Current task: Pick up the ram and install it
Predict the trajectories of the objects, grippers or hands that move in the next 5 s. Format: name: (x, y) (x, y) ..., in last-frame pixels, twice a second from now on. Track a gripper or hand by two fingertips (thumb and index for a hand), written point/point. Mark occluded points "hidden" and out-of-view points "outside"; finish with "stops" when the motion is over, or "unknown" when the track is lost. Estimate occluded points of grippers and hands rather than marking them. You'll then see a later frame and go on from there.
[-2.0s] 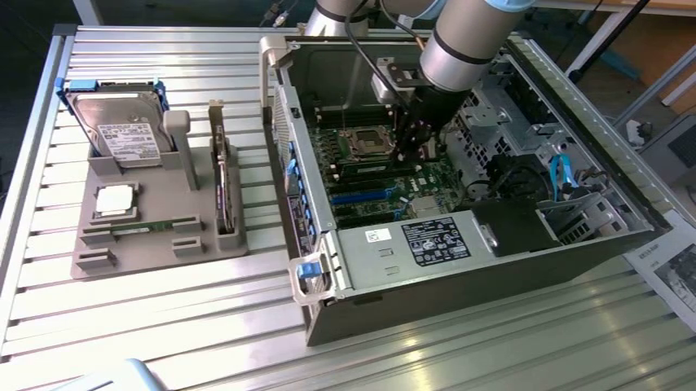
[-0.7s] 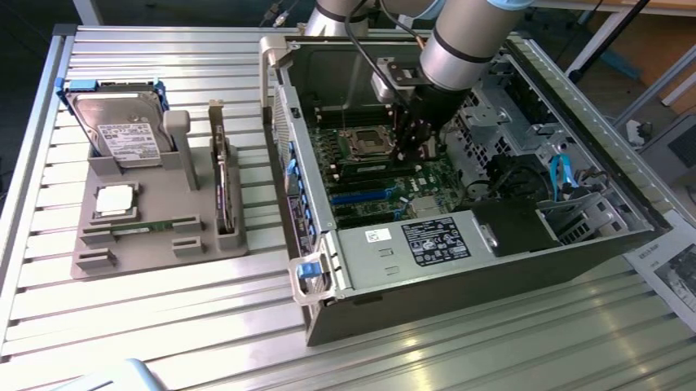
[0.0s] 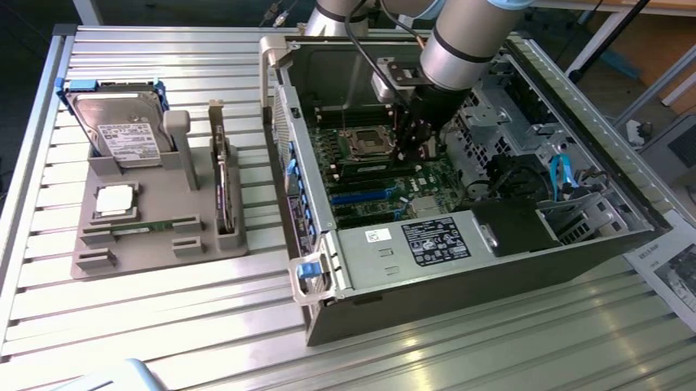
human hand: outside outside outside (689, 291)/(679, 306) (690, 283)/(680, 299) (693, 285)/(689, 299) (684, 279)/(676, 303) (681, 279)/(671, 303) (683, 283)/(672, 302) (686, 286)/(672, 301) (689, 287)/(676, 301)

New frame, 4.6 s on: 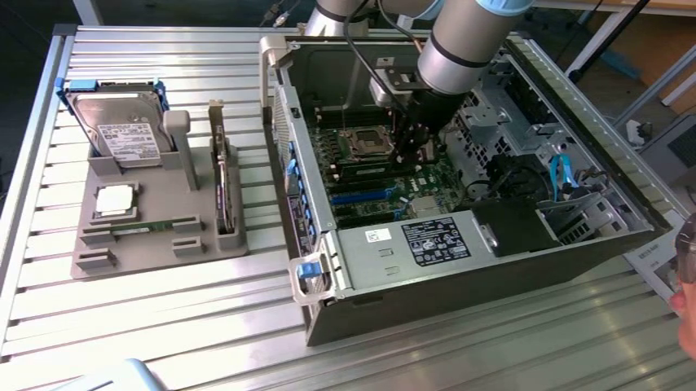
black robot gripper: (393, 163)/(395, 166) (393, 164)/(395, 167) (394, 165)/(396, 168) (395, 163)/(397, 166) (396, 160)/(399, 163) (398, 157)/(400, 160) (400, 152)/(403, 155) (407, 140)/(409, 143) (413, 126)/(415, 129) (419, 115)/(421, 119) (424, 106)/(426, 110)

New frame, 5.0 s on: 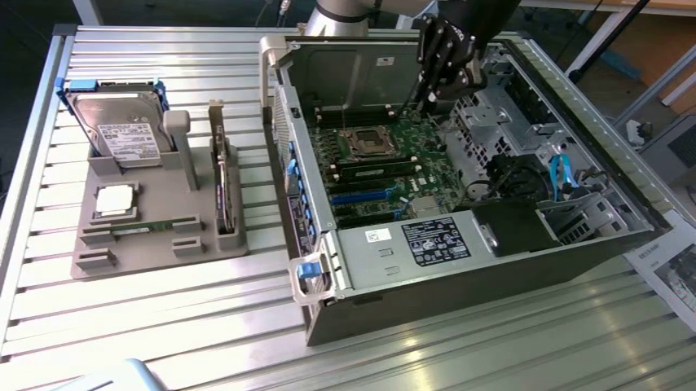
black robot gripper: (424, 106)/(426, 110) (424, 106)/(426, 109) (424, 105)/(426, 108) (423, 104)/(425, 107) (423, 103)/(425, 106) (432, 103)/(434, 106) (440, 103)/(442, 106) (448, 103)/(450, 106) (451, 103)/(454, 106) (447, 110)/(449, 113) (443, 117)/(445, 120)

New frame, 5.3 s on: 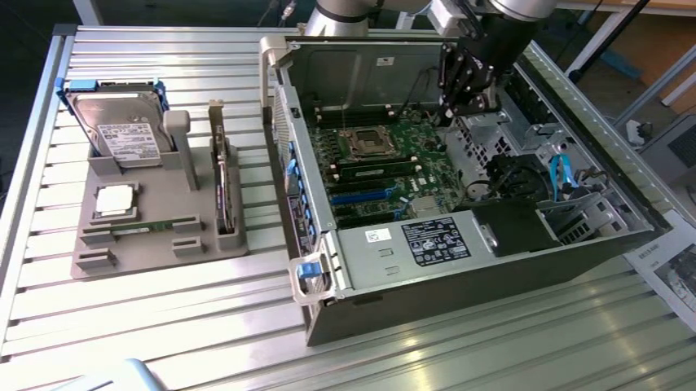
black robot gripper: (440, 121)/(443, 124) (437, 126)/(440, 129) (435, 130)/(437, 133) (434, 134)/(436, 137) (431, 139)/(433, 142) (428, 144)/(430, 147) (425, 147)/(428, 151) (423, 151)/(425, 154) (419, 157)/(422, 160) stops

